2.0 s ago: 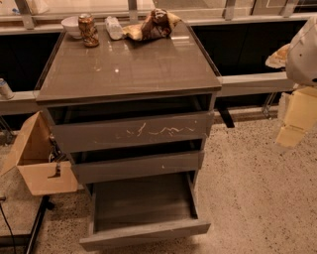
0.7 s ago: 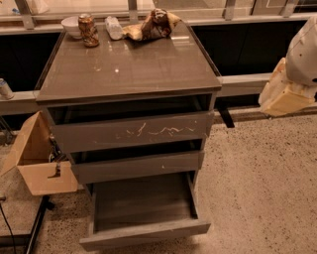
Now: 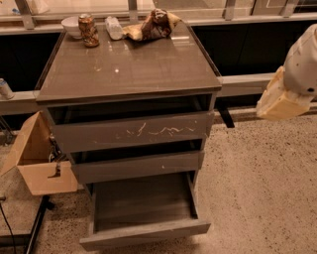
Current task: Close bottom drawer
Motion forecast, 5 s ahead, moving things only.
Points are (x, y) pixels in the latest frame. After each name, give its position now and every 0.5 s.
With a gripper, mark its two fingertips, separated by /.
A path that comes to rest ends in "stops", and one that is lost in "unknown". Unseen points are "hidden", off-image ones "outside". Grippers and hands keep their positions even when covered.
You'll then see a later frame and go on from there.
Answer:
robot gripper with yellow fingers: (258, 107)/(259, 114) (250, 127)/(252, 133) (238, 153)/(239, 159) (231, 183)/(232, 188) (227, 200)/(228, 206) (224, 212)/(225, 218) (217, 229)/(219, 234) (212, 239)/(213, 243) (206, 249)/(207, 252) outside outside

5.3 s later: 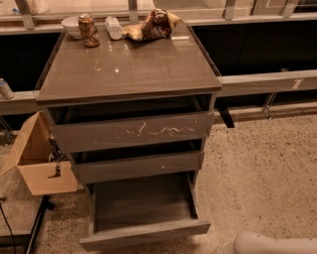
grey wooden drawer: (144, 212) (144, 212) (144, 212) (144, 212) (144, 212) (144, 212) (144, 212) (144, 212) (143, 209) (143, 205) (143, 201)
robot gripper with yellow fingers: outside outside outside (186, 251)/(187, 252) (183, 249)/(184, 252) (179, 246)/(179, 250) (174, 241)/(174, 245) (171, 236)/(171, 240) (168, 230)/(168, 234) (166, 224)/(166, 228) (165, 218)/(164, 222)

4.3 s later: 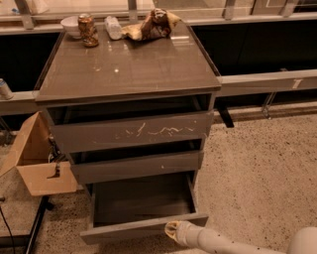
grey wooden drawer: (143, 207) (143, 202) (143, 198) (143, 197) (142, 193) (142, 190) (142, 187) (142, 183) (141, 181) (141, 179) (141, 178)
robot gripper with yellow fingers: (166, 226)/(166, 230) (165, 220)/(165, 224) (164, 214)/(163, 218) (162, 213)/(161, 217) (159, 209)/(158, 213) (157, 205)/(157, 208) (156, 201)/(155, 205) (154, 197)/(153, 201) (152, 195)/(151, 198) (149, 193)/(149, 196) (148, 192)/(148, 195)

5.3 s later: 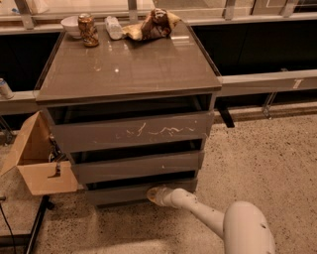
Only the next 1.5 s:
robot gripper with yellow fingers: (148, 192)/(148, 195) (151, 196)/(151, 200) (153, 199)/(153, 203) (154, 201)/(154, 205)

